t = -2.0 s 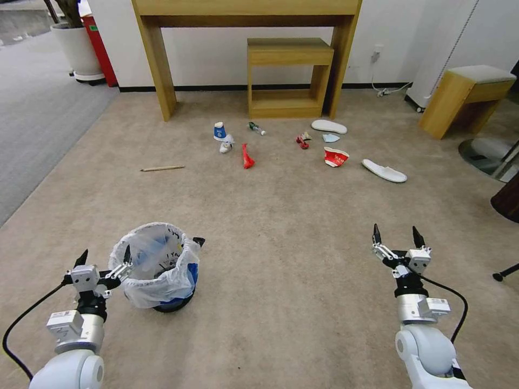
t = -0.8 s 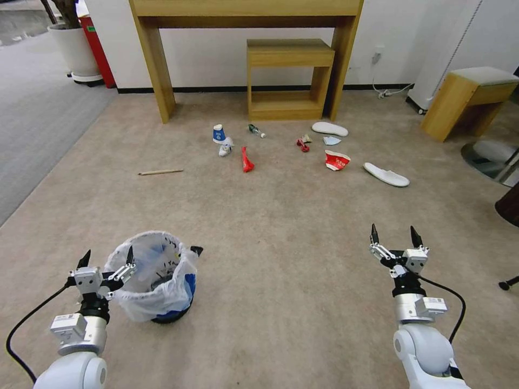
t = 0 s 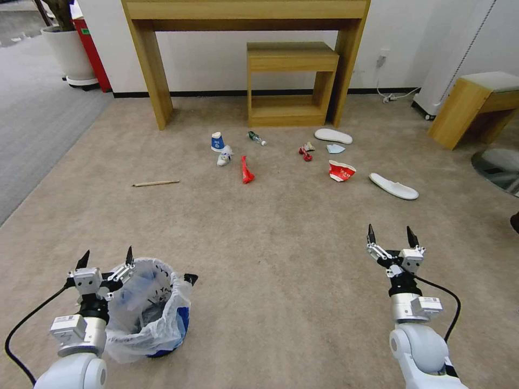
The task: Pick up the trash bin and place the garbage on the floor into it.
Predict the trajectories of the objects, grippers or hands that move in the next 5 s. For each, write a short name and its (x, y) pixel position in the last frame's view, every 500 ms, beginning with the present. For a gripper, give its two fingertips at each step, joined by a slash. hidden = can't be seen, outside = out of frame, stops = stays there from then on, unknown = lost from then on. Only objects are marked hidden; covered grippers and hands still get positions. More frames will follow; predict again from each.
trash bin with white liner: (143, 310) (140, 312) (140, 312) (140, 312) (140, 312) (140, 312) (140, 312) (140, 312) (139, 313) (136, 315) (132, 318)
robot's left gripper: (91, 255)/(133, 251) (91, 254)/(132, 250) (81, 262)/(124, 256) (62, 268)/(107, 260) (62, 298)/(108, 287) (61, 323)/(107, 308) (64, 327)/(108, 311) (61, 325)/(105, 308) (56, 330)/(98, 312) (60, 339)/(100, 321) (75, 343)/(95, 333)

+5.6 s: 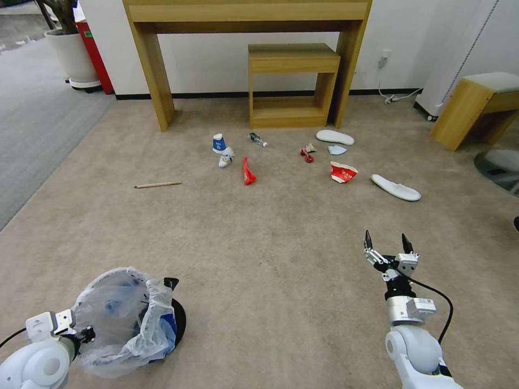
trash bin with white liner: (127, 322) (131, 320) (136, 319) (141, 318) (139, 310) (126, 306) (122, 306) stops
robot's left gripper: (86, 339)/(95, 336) (86, 340)/(95, 336) (100, 326)/(101, 326) (106, 313)/(106, 313) (102, 309)/(102, 308) (85, 304)/(86, 304) (83, 302)/(83, 302) stops
robot's right gripper: (403, 236)/(367, 233) (403, 236)/(367, 232) (405, 235)/(369, 232) (411, 236)/(375, 231) (416, 238)/(380, 233) (417, 241)/(381, 236) (414, 244)/(377, 240) (411, 247)/(375, 244) stops

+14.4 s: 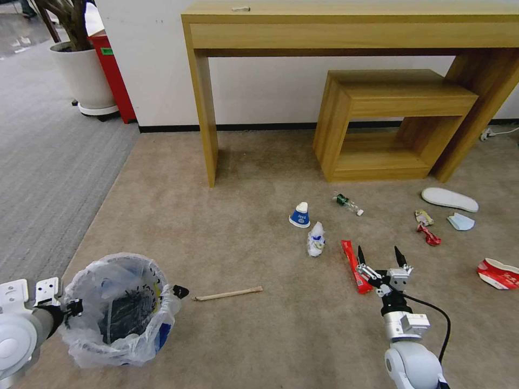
robot's right gripper: (395, 249)/(359, 248) (394, 250)/(358, 249) (392, 250)/(356, 250) (391, 250)/(356, 250) (391, 250)/(355, 251) (391, 250)/(355, 250) (389, 249)/(353, 250) (376, 256)/(344, 265) (365, 279)/(347, 303) (360, 292)/(348, 323) (347, 299)/(340, 331)

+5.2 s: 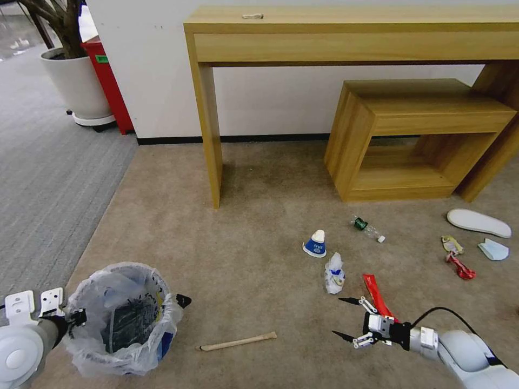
robot's right gripper: (340, 300)/(334, 333) (324, 294)/(320, 326) (304, 302)/(301, 333) (290, 315)/(287, 346) (274, 329)/(272, 361) (262, 333)/(260, 364) (259, 327)/(257, 357) (250, 322)/(248, 351) (249, 323)/(248, 351) (261, 333)/(259, 361) (274, 336)/(274, 362)

